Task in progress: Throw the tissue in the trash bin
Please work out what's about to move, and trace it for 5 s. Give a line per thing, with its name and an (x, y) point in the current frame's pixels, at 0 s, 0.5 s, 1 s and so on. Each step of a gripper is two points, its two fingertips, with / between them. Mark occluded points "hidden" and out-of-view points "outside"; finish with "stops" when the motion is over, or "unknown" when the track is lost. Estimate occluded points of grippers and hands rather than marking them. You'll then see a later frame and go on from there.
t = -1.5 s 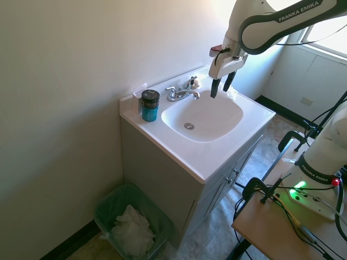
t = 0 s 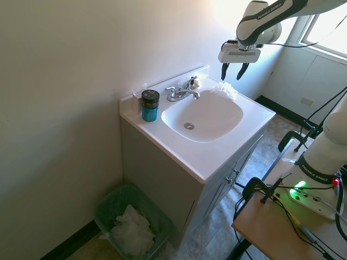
crumpled white tissue: (224, 91) (224, 91) (224, 91) (224, 91) (224, 91) (221, 82) (209, 69) (177, 92) (149, 141) (144, 158) (140, 175)
gripper: (238, 78)/(224, 78) (232, 85)/(218, 85) (234, 89)/(220, 90) (232, 91)/(219, 91) (227, 91)/(220, 91) (222, 85)/(221, 85) (210, 63)/(210, 63) (176, 86)/(176, 86) (146, 140)/(146, 140) (140, 162)/(140, 162) (141, 165)/(138, 167)

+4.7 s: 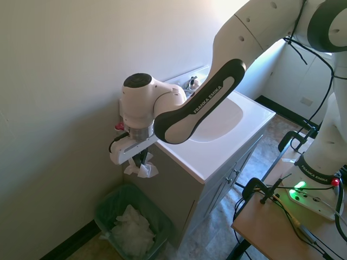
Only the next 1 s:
crumpled white tissue: (142, 167) (139, 194) (136, 233)
gripper: (141, 163)/(140, 163) (140, 165)/(132, 170) (136, 154)/(120, 163)

